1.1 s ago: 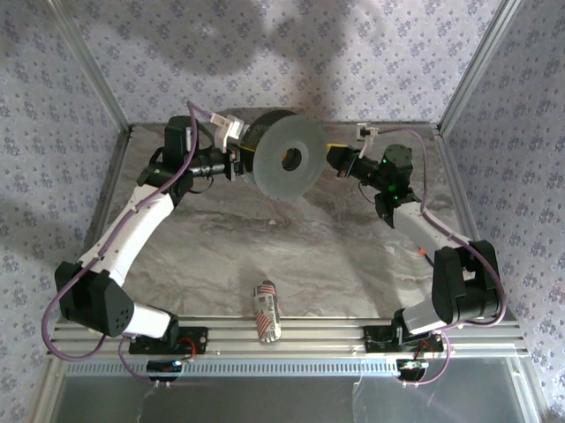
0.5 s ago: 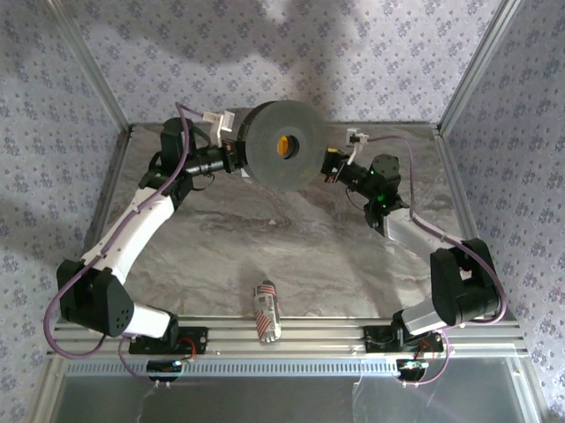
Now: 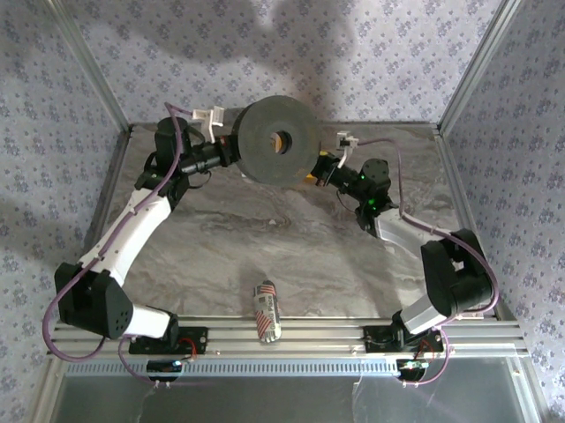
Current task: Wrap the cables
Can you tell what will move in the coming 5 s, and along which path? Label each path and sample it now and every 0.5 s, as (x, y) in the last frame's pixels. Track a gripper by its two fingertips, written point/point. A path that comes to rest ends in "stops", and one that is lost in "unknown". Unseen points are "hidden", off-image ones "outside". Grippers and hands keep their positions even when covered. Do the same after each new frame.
dark grey spool: (276, 140) (272, 138) (274, 141) (275, 143) (286, 158) (299, 186) (299, 186) (299, 198) (297, 207) (291, 208) (285, 209)
robot's left gripper: (250, 140)/(251, 139) (246, 135)/(247, 135) (247, 136)/(248, 136) (243, 127)/(244, 127) (263, 148)/(264, 149) (282, 170)/(283, 171) (282, 166)/(283, 166) (227, 143)/(245, 145) (187, 165)/(218, 165) (176, 191)/(208, 190) (177, 194)/(209, 192)
robot's right gripper: (301, 154)/(302, 154) (295, 155)/(296, 155) (298, 155)/(298, 155) (314, 165)/(320, 162) (331, 169)/(348, 159) (324, 175)/(336, 166) (320, 178)/(320, 177) (318, 183)/(319, 182) (307, 203)/(307, 203) (299, 198)/(299, 198) (296, 198)/(297, 198)

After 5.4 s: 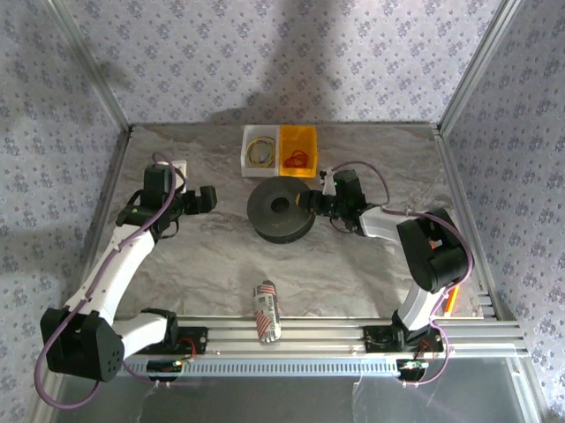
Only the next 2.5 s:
robot's left gripper: (178, 196)/(210, 193) (178, 195)/(210, 192) (158, 180)/(193, 178) (154, 204)/(186, 200) stops
robot's right gripper: (298, 201)/(303, 202) (301, 214)/(324, 214) (344, 187)/(377, 184) (388, 208)/(420, 214) (379, 200)/(408, 203) (376, 200)/(406, 201)

